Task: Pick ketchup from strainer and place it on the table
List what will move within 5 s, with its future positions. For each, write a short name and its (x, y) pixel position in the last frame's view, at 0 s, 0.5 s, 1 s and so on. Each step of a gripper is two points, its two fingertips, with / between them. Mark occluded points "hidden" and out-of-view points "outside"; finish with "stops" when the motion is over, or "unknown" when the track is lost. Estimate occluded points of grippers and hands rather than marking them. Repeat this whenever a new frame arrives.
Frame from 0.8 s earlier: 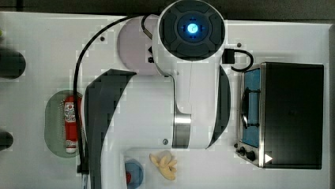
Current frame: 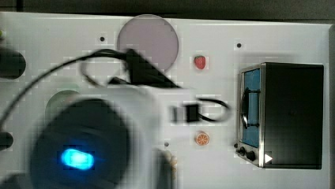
red ketchup bottle: hidden hidden (73, 122) (73, 122) (73, 122) (73, 122) (73, 122) (70, 124) (57, 126) (74, 116) (121, 86)
robot gripper: (141, 146)/(94, 146) (102, 142)/(62, 143) (63, 138)/(31, 139) (62, 131)/(34, 132) (79, 125)/(54, 125) (85, 124)/(61, 123) (82, 124)/(65, 123) (77, 126)/(63, 125) (64, 131)/(49, 129) (81, 119)/(64, 118) (132, 92)/(116, 92)

